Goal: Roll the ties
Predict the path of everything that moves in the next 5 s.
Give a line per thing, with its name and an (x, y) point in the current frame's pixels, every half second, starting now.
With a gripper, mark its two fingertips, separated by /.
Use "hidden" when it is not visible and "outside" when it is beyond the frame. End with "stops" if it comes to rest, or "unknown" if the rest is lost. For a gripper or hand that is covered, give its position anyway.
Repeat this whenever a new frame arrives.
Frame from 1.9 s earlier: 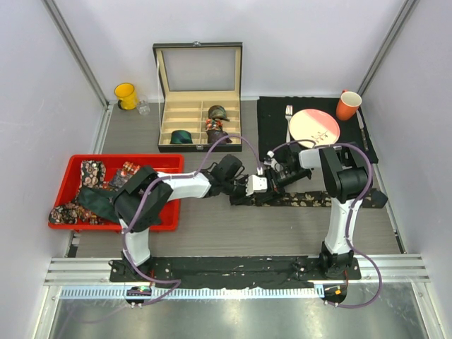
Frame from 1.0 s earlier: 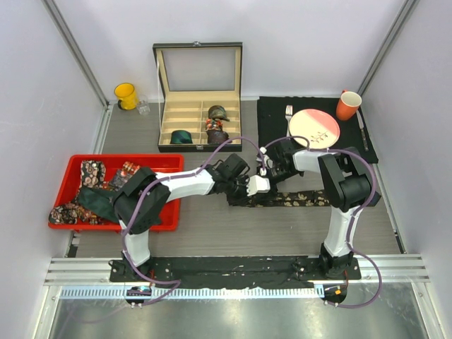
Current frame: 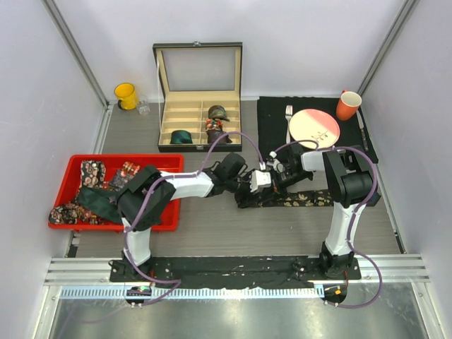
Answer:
robot's right gripper: (259, 202)/(259, 202) (260, 198)/(263, 200) (269, 196)/(271, 197) (264, 195)/(269, 197) (258, 199)/(259, 199) (261, 199)/(265, 202) (256, 194)/(263, 199) (258, 196)/(258, 196) (262, 200)/(263, 200) (262, 200)/(262, 200) (259, 198)/(262, 200)

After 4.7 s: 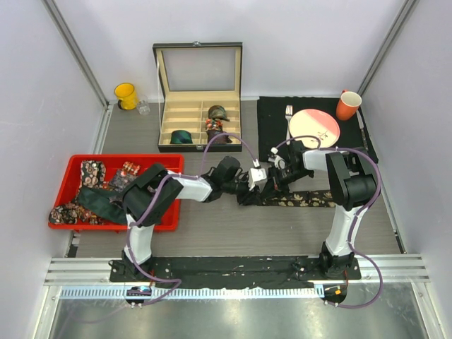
robot's left gripper: (260, 197)/(261, 202) (256, 198)/(257, 204) (256, 198)/(257, 205) (243, 195)/(246, 207) (248, 196)/(250, 207) (254, 196)/(256, 205) (258, 194)/(260, 205) stops

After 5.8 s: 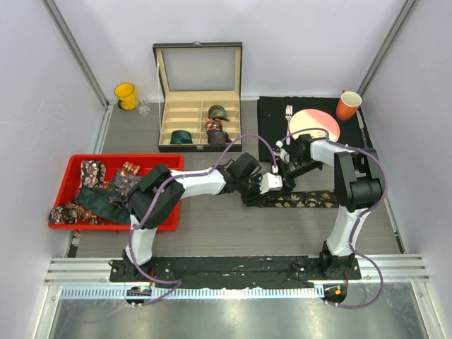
dark tie with gold floral pattern: (311, 199) (311, 199) (311, 199) (311, 200) (305, 201) (299, 202) stops
robot's left gripper: (258, 196)/(259, 205) (258, 196)/(259, 205) (259, 196)/(260, 205) (261, 197)/(262, 206) (254, 198)/(255, 207) (243, 200)/(244, 210) (243, 198)/(245, 212) (249, 197)/(252, 213) (251, 201)/(253, 211) (248, 199)/(249, 208) (247, 199)/(249, 208)
robot's right gripper: (264, 192)/(269, 196) (262, 196)/(264, 197) (264, 198)/(264, 198) (267, 199)/(268, 199) (261, 202)/(262, 202) (252, 205)/(252, 205) (253, 206)/(253, 206) (256, 207)/(256, 207) (256, 207)/(256, 207) (260, 195)/(264, 197) (252, 196)/(257, 200)

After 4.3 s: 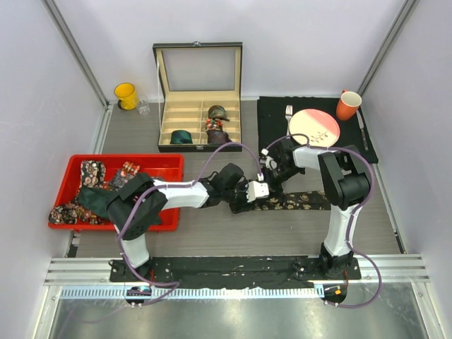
dark tie with gold floral pattern: (297, 201) (297, 201) (297, 201) (296, 200) (296, 200) (295, 200) (295, 201) (293, 197) (288, 195) (283, 196) (280, 197)
robot's left gripper: (248, 199)/(249, 209) (247, 199)/(249, 208) (247, 199)/(249, 209) (246, 195)/(249, 208) (251, 194)/(255, 210) (252, 199)/(254, 207) (251, 198)/(253, 207) (246, 194)/(250, 211) (234, 171)/(244, 195) (226, 199)/(234, 219) (236, 198)/(240, 213)
robot's right gripper: (255, 200)/(258, 201) (256, 192)/(262, 195) (252, 201)/(252, 201) (254, 203)/(254, 203) (257, 203)/(257, 204) (258, 202)/(259, 202) (251, 197)/(259, 199) (253, 201)/(253, 201) (246, 200)/(247, 200) (243, 204)/(243, 204) (242, 205)/(242, 205)

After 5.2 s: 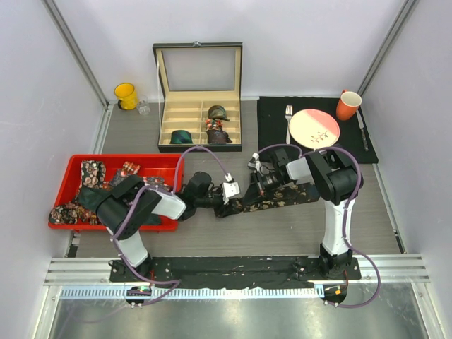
robot's left gripper: (238, 202)/(240, 211) (235, 203)/(237, 212) (238, 201)/(240, 211) (239, 197)/(242, 217) (247, 201)/(248, 212) (244, 202)/(246, 209) (244, 200)/(246, 208) (244, 199)/(247, 207) (242, 198)/(245, 206) (243, 196)/(245, 203) (241, 192)/(246, 208)
robot's right gripper: (242, 205)/(242, 205) (247, 203)/(252, 205) (241, 202)/(243, 203) (250, 206)/(250, 206) (251, 208)/(252, 208) (259, 205)/(261, 206) (256, 198)/(261, 202) (258, 203)/(258, 203) (257, 201)/(258, 201) (249, 195)/(255, 199) (251, 201)/(251, 201)

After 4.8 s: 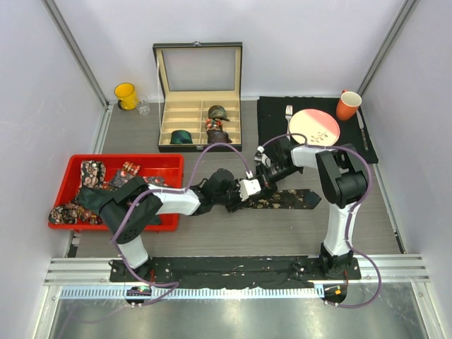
robot's left gripper: (242, 196)/(245, 204) (239, 197)/(244, 215) (245, 190)/(248, 211) (250, 200)/(250, 210) (245, 201)/(246, 210) (242, 198)/(244, 206) (244, 197)/(246, 205) (244, 197)/(246, 206) (244, 194)/(248, 211) (250, 190)/(256, 206) (250, 193)/(253, 202)
robot's right gripper: (249, 198)/(249, 199) (255, 204)/(255, 204) (255, 204)/(256, 204) (255, 204)/(255, 204) (265, 196)/(268, 198) (266, 198)/(268, 199) (260, 190)/(268, 195) (248, 196)/(251, 199) (253, 197)/(254, 197) (259, 199)/(259, 199) (257, 196)/(261, 198)

